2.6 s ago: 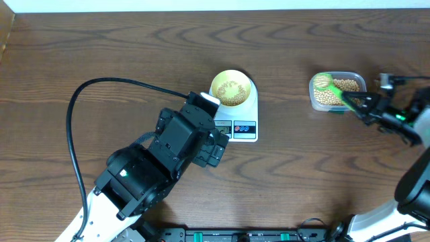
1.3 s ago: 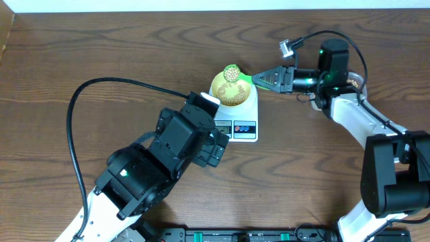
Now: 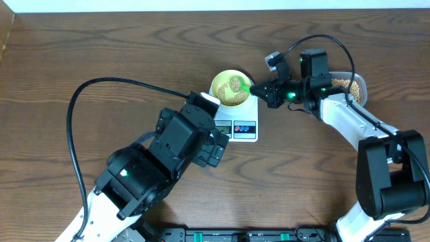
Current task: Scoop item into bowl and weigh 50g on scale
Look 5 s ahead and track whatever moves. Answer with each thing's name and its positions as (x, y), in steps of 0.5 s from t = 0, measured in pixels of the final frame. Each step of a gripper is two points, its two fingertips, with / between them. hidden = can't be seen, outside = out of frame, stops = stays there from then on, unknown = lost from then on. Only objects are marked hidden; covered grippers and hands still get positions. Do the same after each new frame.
green plastic scoop: (243, 87) (239, 86) (238, 80) (239, 77) (241, 75) (243, 73) hidden hidden hidden hidden hidden
robot's right gripper: (251, 90)/(251, 90) (243, 86)/(243, 86) (240, 82)/(240, 82) (242, 78)/(242, 78) (247, 79)/(247, 79) (262, 74)/(262, 74) (334, 64)/(334, 64) (338, 78)/(338, 78) (351, 87)/(351, 87) (340, 101)/(340, 101) (342, 100)/(342, 100)

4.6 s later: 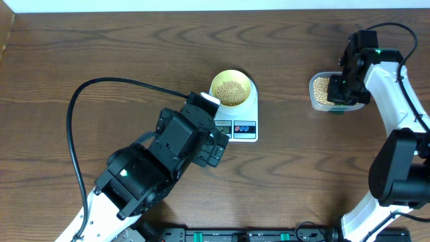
green plastic scoop: hidden hidden (344, 100) (343, 99) (340, 96) (329, 91) (317, 86) (296, 84) (265, 85) (251, 84) (248, 85)
robot's right gripper: (337, 101)/(337, 101) (344, 99)/(344, 99) (347, 101)/(347, 101) (349, 104)/(349, 104) (352, 100)/(352, 100) (352, 94)/(352, 94) (344, 88)/(344, 88) (301, 89)/(301, 89) (274, 87)/(274, 87) (258, 85)/(258, 85) (249, 86)/(249, 86)

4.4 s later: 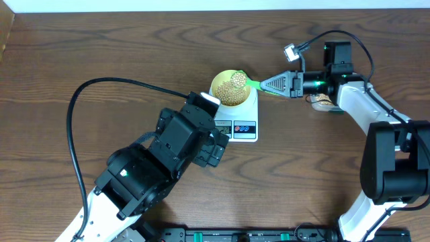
green plastic scoop: (251, 83) (248, 85) (245, 87) (243, 82) (241, 83) (240, 80) (241, 78) (242, 81) (241, 82) stops
robot's right gripper: (261, 84)/(261, 84) (250, 87)/(250, 87) (251, 88)/(251, 88) (251, 84)/(251, 84) (250, 85)/(250, 85) (245, 86)/(245, 86) (247, 81)/(247, 81) (249, 87)/(249, 87) (249, 87)/(249, 87) (243, 89)/(243, 89) (244, 88)/(244, 88)

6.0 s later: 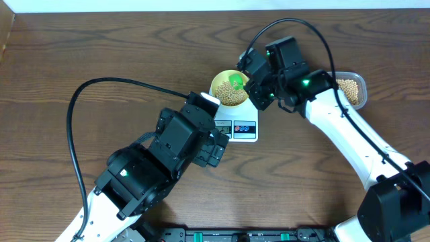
green plastic scoop: (240, 83) (259, 75) (306, 75) (331, 78) (338, 84) (337, 95) hidden (259, 74) (246, 79) (237, 84) (238, 85)
robot's right gripper: (247, 88)/(247, 88) (268, 77)/(268, 77) (326, 66)/(326, 66) (341, 87)/(341, 87) (339, 77)/(339, 77) (341, 95)/(341, 95) (345, 88)/(345, 88) (277, 72)/(277, 72) (253, 81)/(253, 81) (244, 87)/(244, 87) (243, 86)/(243, 86)

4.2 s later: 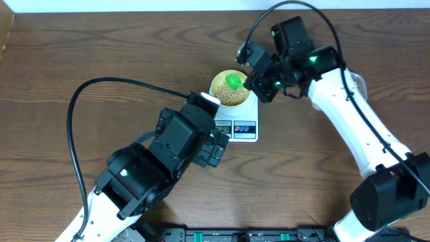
green plastic scoop: (238, 83) (237, 85) (238, 85) (237, 86) (235, 89) (234, 91) (231, 93) (236, 88) (242, 81) (249, 72) (251, 73)
robot's right gripper: (246, 85)/(246, 85) (243, 87)/(243, 87) (243, 87)/(243, 87) (242, 89)/(242, 89) (240, 92)/(240, 92) (238, 93)/(238, 93) (236, 94)/(236, 94) (242, 88)/(242, 88) (250, 81)/(250, 81) (260, 71)/(260, 71) (259, 74)/(259, 74)

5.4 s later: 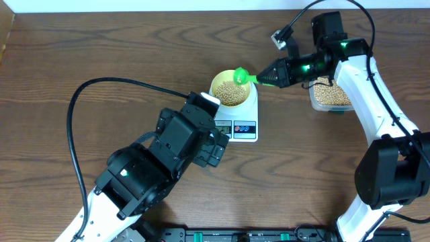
green plastic scoop: (249, 78) (239, 89) (240, 83) (238, 85) (236, 87) (235, 88) (234, 90) (234, 91) (232, 93) (235, 89) (236, 85)
robot's right gripper: (259, 78)/(259, 78) (247, 88)/(247, 88) (246, 84)/(246, 84) (245, 85)/(245, 85) (242, 87)/(242, 87) (240, 89)/(240, 89) (239, 90)/(239, 90) (238, 92)/(238, 92) (237, 93)/(237, 93) (241, 87)/(241, 87) (244, 83)/(244, 83)

